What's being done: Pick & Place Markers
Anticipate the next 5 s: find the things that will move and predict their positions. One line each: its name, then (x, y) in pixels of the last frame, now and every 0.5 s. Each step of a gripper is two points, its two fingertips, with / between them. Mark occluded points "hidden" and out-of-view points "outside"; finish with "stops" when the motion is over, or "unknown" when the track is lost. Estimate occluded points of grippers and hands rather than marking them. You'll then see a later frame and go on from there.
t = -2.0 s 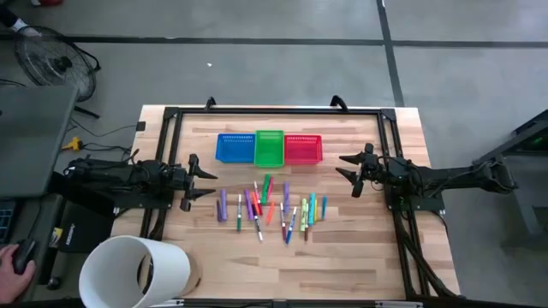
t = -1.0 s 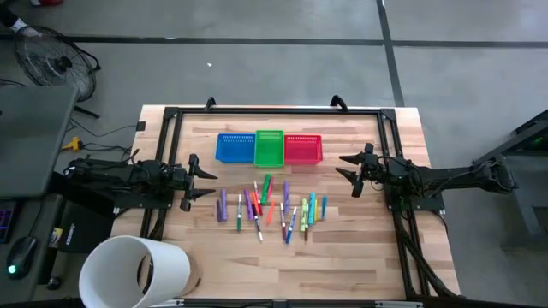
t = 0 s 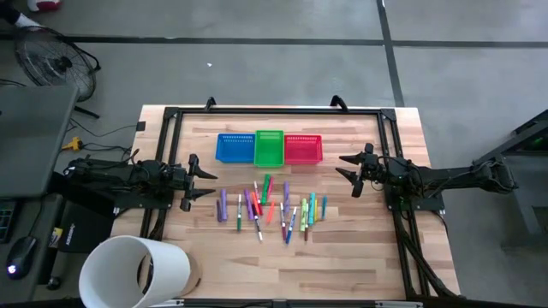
robot's right gripper: (335, 168)/(338, 158) (335, 168)/(338, 158) (335, 168)/(338, 158) (334, 175)/(336, 165) (338, 167)/(342, 159) (343, 165)/(351, 160) (329, 183)/(338, 181) (331, 187)/(342, 185) (327, 201)/(338, 200) (321, 207)/(331, 206) (323, 209)/(334, 207)

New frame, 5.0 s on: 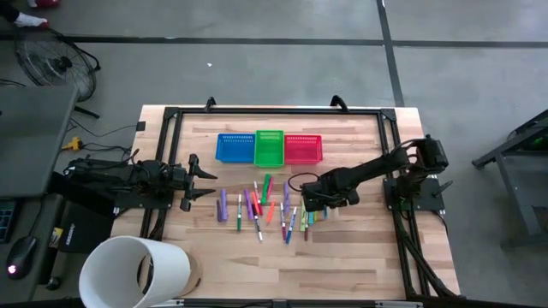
blue crayon: (325, 207) (325, 207) (327, 206) (328, 205) (322, 197) (314, 181) (309, 156) hidden hidden hidden (303, 154)
robot's right gripper: (323, 209)/(334, 207) (325, 208)/(336, 205) (328, 207)/(332, 206) (330, 208)/(331, 207) (327, 205)/(328, 204) (312, 186)/(313, 185) (311, 156)/(312, 155) (308, 138)/(308, 137) (304, 146)/(304, 144) (304, 150)/(304, 147) (303, 153)/(303, 147)

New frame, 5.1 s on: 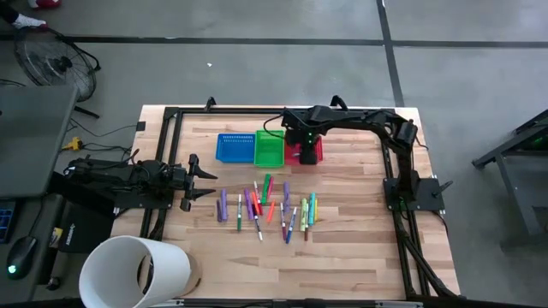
robot's right gripper: (304, 151)/(304, 145) (311, 149)/(317, 142) (330, 180)/(338, 176) (324, 200)/(332, 197) (320, 206)/(328, 203) (313, 209)/(322, 206) (316, 208)/(324, 206) (319, 209)/(325, 208) (322, 210)/(323, 209) (322, 210)/(323, 210) (322, 202)/(323, 201)

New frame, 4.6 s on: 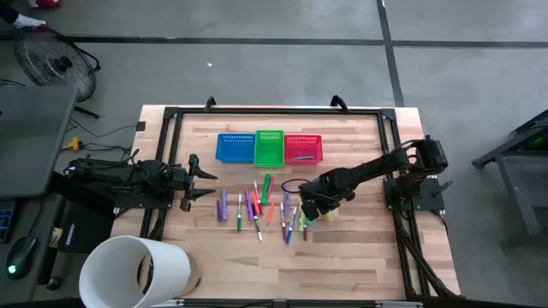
yellow crayon: (325, 211) hidden hidden (317, 157) (306, 149) (303, 147) (303, 147) (303, 148) (303, 148) (303, 148) hidden
robot's right gripper: (323, 210)/(324, 210) (321, 197)/(322, 196) (318, 175)/(319, 175) (313, 157)/(314, 156) (304, 148)/(304, 147) (304, 146)/(304, 145) (302, 150)/(302, 149) (302, 153)/(302, 151) (301, 152)/(301, 146) (312, 155)/(317, 150) (312, 180)/(318, 177)

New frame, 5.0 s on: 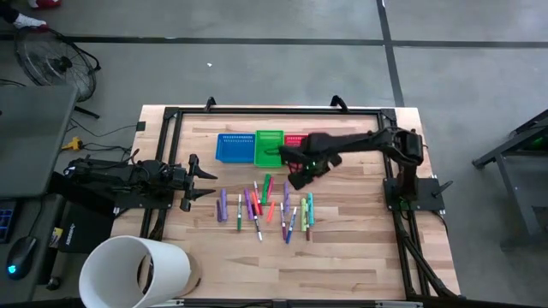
turquoise highlighter: (311, 209) (311, 209) (311, 209) (311, 209) (311, 209) (312, 209) (315, 205) (308, 184) (292, 154) (279, 143) (275, 144)
brown and white marker: (307, 222) (307, 222) (307, 222) (307, 222) (307, 222) (308, 222) (310, 222) (314, 222) (320, 221) (324, 221) (329, 220)
robot's right gripper: (312, 180)/(318, 177) (310, 197)/(317, 194) (308, 197)/(314, 195) (308, 199)/(315, 197) (307, 202)/(313, 200) (308, 202)/(314, 200) (309, 199)/(312, 198) (301, 174)/(303, 173) (282, 143)/(284, 142) (272, 132)/(275, 131) (270, 135)/(273, 135)

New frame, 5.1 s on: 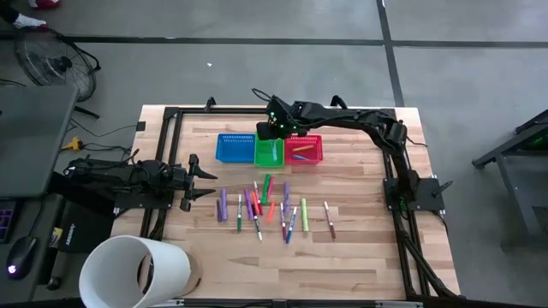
turquoise highlighter: (274, 145) (273, 148) (264, 150) stops
brown and white marker: (330, 220) (335, 219) (340, 217) (346, 215) (352, 213) (359, 210) (365, 206) (371, 202) stops
robot's right gripper: (270, 135)/(273, 135) (272, 136)/(277, 136) (271, 134)/(278, 132) (294, 149)/(300, 145) (307, 160)/(312, 153) (313, 163)/(319, 157) (320, 167)/(326, 160) (352, 186)/(358, 181) (369, 192)/(376, 188) (368, 191)/(375, 187) (362, 198)/(369, 194)

